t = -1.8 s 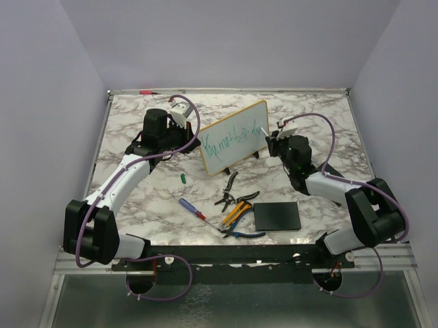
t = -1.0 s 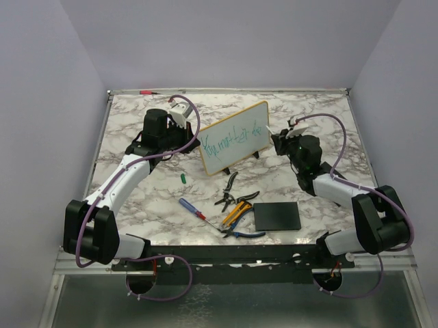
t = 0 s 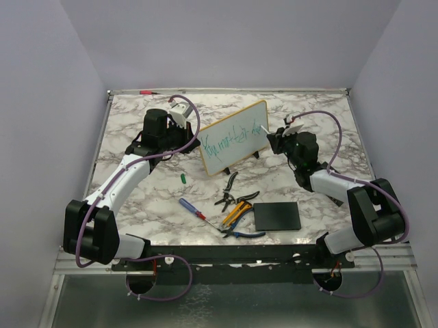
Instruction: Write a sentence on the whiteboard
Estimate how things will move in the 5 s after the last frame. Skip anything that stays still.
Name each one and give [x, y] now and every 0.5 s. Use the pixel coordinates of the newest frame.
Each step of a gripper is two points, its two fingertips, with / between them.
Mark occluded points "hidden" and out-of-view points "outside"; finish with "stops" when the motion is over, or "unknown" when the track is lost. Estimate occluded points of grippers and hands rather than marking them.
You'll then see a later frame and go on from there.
white marker pen: [269, 133] [268, 144] [268, 147] [270, 133] [269, 129] [271, 128] [271, 128] [272, 127] [270, 120] [270, 122] [270, 133]
robot's right gripper: [268, 135]/[269, 134] [267, 146]/[269, 146] [268, 149]/[269, 149] [269, 133]/[270, 133] [269, 130]/[270, 130] [271, 130]/[272, 130] [268, 132]/[269, 132] [271, 132]/[272, 132] [271, 120]/[272, 120] [271, 124]/[272, 123] [270, 135]/[271, 135]

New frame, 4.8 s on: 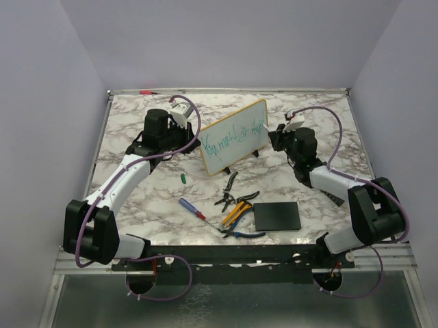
white marker pen: [270, 131] [270, 135] [271, 135] [272, 132] [271, 134] [272, 132] [272, 131] [271, 134] [270, 138] [268, 143] [272, 143]
robot's right gripper: [270, 132]/[271, 132] [269, 138]/[270, 138] [272, 135]/[273, 134] [272, 133]/[273, 132] [271, 134]/[273, 134] [272, 134]/[273, 134] [273, 132]/[275, 132] [272, 133]/[274, 133] [271, 140]/[272, 139] [268, 143]/[269, 143] [273, 143]/[274, 143]

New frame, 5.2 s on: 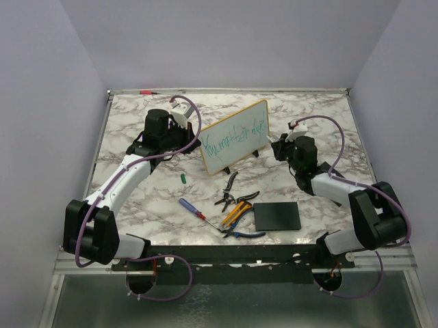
white marker pen: [273, 143] [273, 143] [272, 141] [277, 140] [290, 139] [291, 142] [288, 147] [281, 156] stops
robot's left gripper: [200, 142]/[200, 142] [200, 142]/[200, 142] [200, 142]/[200, 142] [200, 142]/[200, 142] [198, 141]/[200, 142] [188, 138]/[204, 144] [169, 146]/[189, 150] [161, 171]/[178, 166] [173, 184]/[186, 180] [178, 174]/[186, 172] [179, 175]/[184, 174]
robot's right gripper: [274, 143]/[275, 143] [274, 144]/[275, 144] [274, 142]/[275, 141] [276, 140]/[278, 140] [291, 140]/[293, 140] [293, 140]/[294, 140] [289, 145]/[290, 145] [283, 157]/[284, 156] stops

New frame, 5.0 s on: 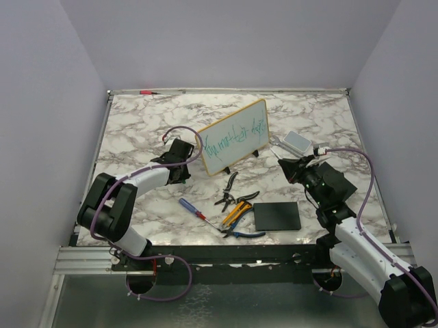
white marker pen: [281, 159] [279, 160] [264, 162] [233, 163] [210, 162] [203, 162] [199, 162] [198, 162] [198, 162] [196, 160] [194, 159]
green marker cap: [183, 178] [184, 177] [180, 168] [173, 156] [171, 148] [174, 147] [175, 147] [177, 148] [177, 148] [175, 146] [174, 146]
robot's left gripper: [179, 175]/[184, 174] [181, 175]/[182, 175] [180, 164]/[181, 163] [165, 147]/[165, 147] [167, 143]/[167, 143] [169, 142]/[169, 142] [171, 144]/[171, 143] [173, 144]/[172, 143] [173, 144]/[172, 143] [173, 144]/[173, 143] [167, 141]/[166, 140]
robot's right gripper: [281, 159]/[282, 159] [281, 159]/[282, 159] [271, 161]/[272, 161] [226, 165]/[227, 164] [205, 162]/[206, 161] [200, 163]/[201, 163] [199, 162]/[200, 161] [198, 163]/[199, 162] [198, 163]/[199, 162] [198, 162]/[199, 161] [191, 157]/[192, 156]

